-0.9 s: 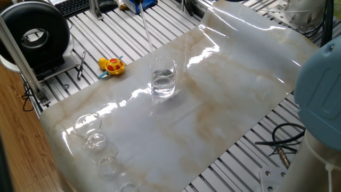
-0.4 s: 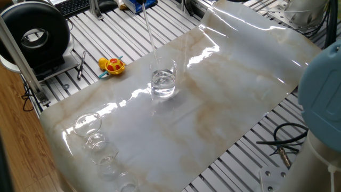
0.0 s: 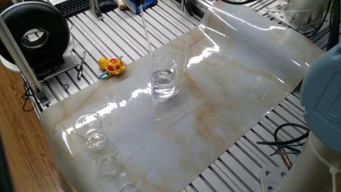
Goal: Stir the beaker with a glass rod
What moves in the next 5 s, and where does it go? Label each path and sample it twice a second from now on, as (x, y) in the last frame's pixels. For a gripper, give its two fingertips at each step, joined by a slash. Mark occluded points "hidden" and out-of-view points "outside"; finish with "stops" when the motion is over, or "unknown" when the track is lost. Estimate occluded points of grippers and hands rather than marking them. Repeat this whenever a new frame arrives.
glass rod: (147, 34) (150, 32) (151, 33) (152, 35) (155, 38) (157, 41) (159, 43) (159, 45) (158, 46) (157, 47) (157, 48)
gripper: (138, 3)/(138, 3) (139, 1)/(139, 0) (142, 3)/(143, 3) (142, 5)/(142, 5) (145, 8)/(145, 7) (148, 10)/(148, 10) (149, 13)/(149, 13) (149, 14)/(149, 14) (149, 16)/(149, 16) stops

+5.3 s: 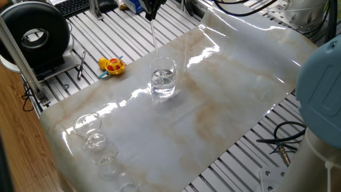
gripper: (149, 18)/(149, 18) (150, 18)/(150, 18) (151, 18)/(151, 18) (150, 19)/(152, 18) (149, 20)/(152, 18) (149, 20)/(152, 18) (148, 20)/(154, 17) (148, 20)/(154, 17) (149, 17)/(154, 13) (150, 6)/(151, 6) (154, 4)/(154, 3)

